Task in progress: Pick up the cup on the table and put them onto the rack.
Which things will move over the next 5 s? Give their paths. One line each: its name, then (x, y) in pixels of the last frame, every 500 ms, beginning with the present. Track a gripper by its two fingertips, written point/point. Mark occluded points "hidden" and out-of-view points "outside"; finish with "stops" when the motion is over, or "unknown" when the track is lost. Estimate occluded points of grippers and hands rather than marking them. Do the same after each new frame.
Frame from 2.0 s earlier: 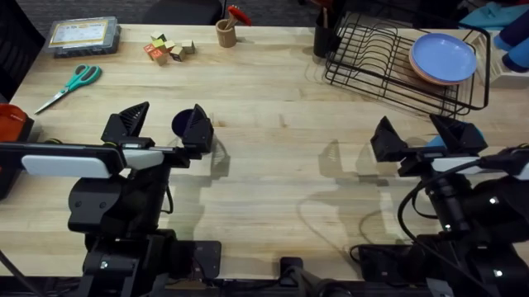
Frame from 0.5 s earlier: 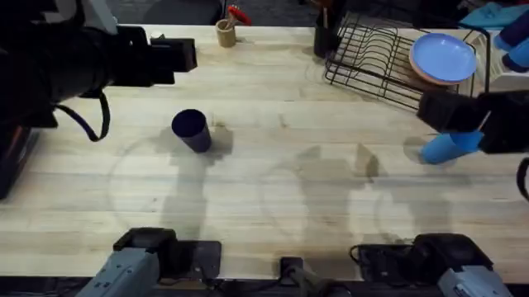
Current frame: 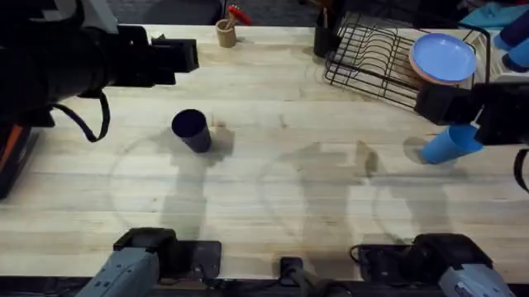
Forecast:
dark navy cup: (192, 130) (192, 130) (192, 130) (192, 130) (192, 130) (192, 130) (192, 130) (193, 129) (197, 125) (212, 98) (242, 73)
left gripper: (162, 36)/(193, 48) (176, 67)/(216, 74) (196, 93)/(243, 100) (198, 105)/(245, 111) (198, 116)/(245, 122) (200, 123)/(242, 129) (201, 127)/(236, 133) (204, 128)/(229, 133) (209, 124)/(221, 126) (225, 96)/(231, 97) (256, 71)/(261, 73)

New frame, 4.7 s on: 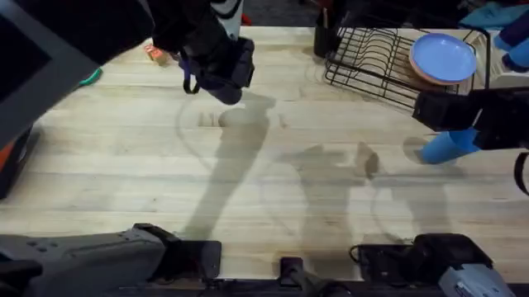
dark navy cup: (221, 80) (256, 68) (290, 56) (322, 42) (343, 32) (353, 26) (352, 32) (346, 46) (345, 50) (350, 45) (352, 45)
left gripper: (234, 78)/(240, 79) (270, 66)/(276, 68) (304, 54)/(310, 57) (335, 41)/(341, 43) (355, 30)/(360, 33) (365, 24)/(370, 27) (363, 32)/(369, 35) (358, 48)/(363, 51) (357, 52)/(363, 54) (362, 46)/(367, 49) (363, 46)/(369, 49)

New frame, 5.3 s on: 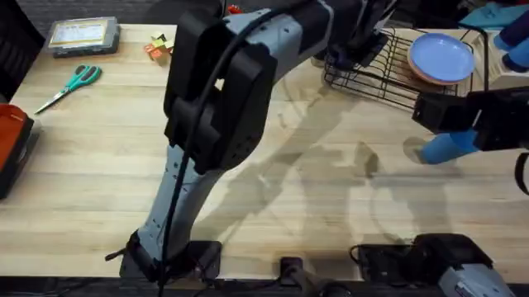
left gripper: (359, 52)/(365, 54) (357, 52)/(363, 54) (355, 52)/(365, 57) (351, 52)/(369, 60) (350, 51)/(370, 62) (349, 51)/(370, 62) (349, 51)/(371, 64) (347, 51)/(373, 64) (347, 49)/(376, 63) (348, 46)/(377, 61) (346, 32)/(378, 48)

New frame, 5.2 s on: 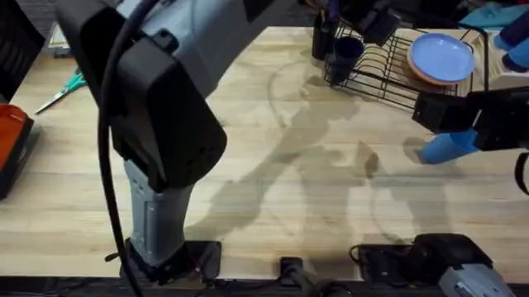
left gripper: (345, 23)/(379, 40) (311, 19)/(351, 41) (270, 11)/(323, 38) (217, 11)/(279, 37) (198, 37)/(260, 62) (202, 47)/(263, 71) (207, 44)/(267, 67) (212, 40)/(272, 63) stops
right gripper: (414, 107)/(451, 99) (414, 107)/(451, 99) (414, 107)/(451, 99) (414, 107)/(451, 99) (414, 107)/(451, 99) (422, 107)/(460, 99) (434, 111)/(475, 106) (447, 118)/(490, 116) (428, 119)/(473, 120) (418, 121)/(463, 122) (410, 125)/(456, 127)

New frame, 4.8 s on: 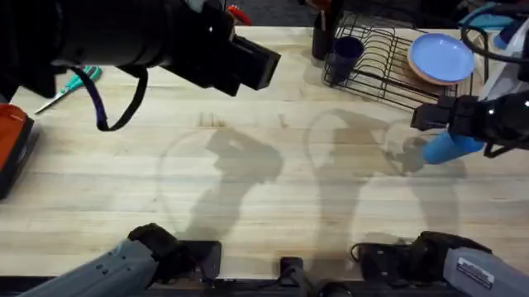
light blue cup: (453, 144) (453, 144) (453, 144) (452, 144) (449, 146) (452, 137) (435, 125) (419, 61) (414, 15) (391, 12) (380, 18)
right gripper: (412, 125)/(458, 126) (407, 125)/(452, 128) (403, 127)/(449, 131) (414, 130)/(445, 134) (426, 131)/(437, 133) (432, 122)/(439, 124) (421, 112)/(427, 114) (405, 45)/(412, 47) (398, 1)/(405, 2) (374, 0)/(380, 2) (363, 7)/(369, 9)

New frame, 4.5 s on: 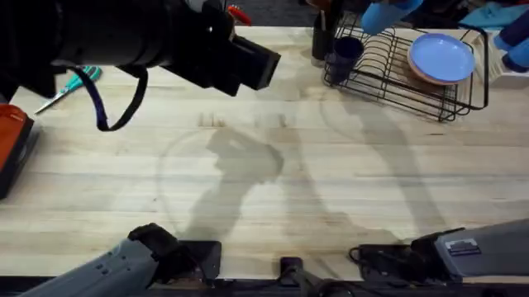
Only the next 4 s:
light blue cup: (391, 12) (380, 18) (369, 25) (364, 29) (359, 37) (355, 44) (353, 46) (350, 48) (348, 49)
right gripper: (374, 0)/(380, 2) (363, 7)/(369, 9) (352, 14)/(358, 15) (346, 19)/(353, 20) (341, 29)/(347, 30) (336, 37)/(347, 39) (346, 42)/(364, 45) (358, 46)/(386, 49) (371, 50)/(407, 54)

